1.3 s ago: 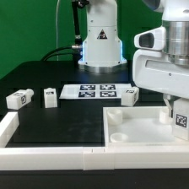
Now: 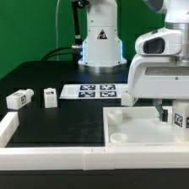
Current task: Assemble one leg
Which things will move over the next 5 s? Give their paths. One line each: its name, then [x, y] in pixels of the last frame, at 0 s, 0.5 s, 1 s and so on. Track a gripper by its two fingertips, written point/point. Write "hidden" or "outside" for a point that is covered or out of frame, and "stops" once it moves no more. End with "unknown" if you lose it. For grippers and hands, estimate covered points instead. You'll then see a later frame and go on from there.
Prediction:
gripper: [168, 120]/outside [166, 124]/outside [175, 122]/[187, 120] [177, 120]/outside [181, 120]/outside [177, 117]/outside [174, 117]/outside [168, 122]/outside [168, 125]/outside [175, 124]/[187, 121] [177, 122]/outside

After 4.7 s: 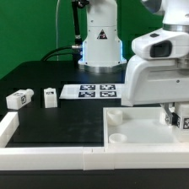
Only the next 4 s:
white table leg with markers: [184, 122] [183, 122] [183, 122] [183, 122] [183, 122] [183, 122] [182, 122] [183, 122] [178, 122]
white square tabletop: [146, 129] [147, 129] [147, 129] [147, 129] [147, 129] [147, 129] [146, 130] [145, 129] [142, 127]
gripper: [176, 123]/outside [178, 122]/outside [182, 120]/outside [170, 120]/outside [166, 124]/outside [167, 127]/outside [174, 124]/[185, 120] [173, 122]/[187, 121] [175, 120]/outside

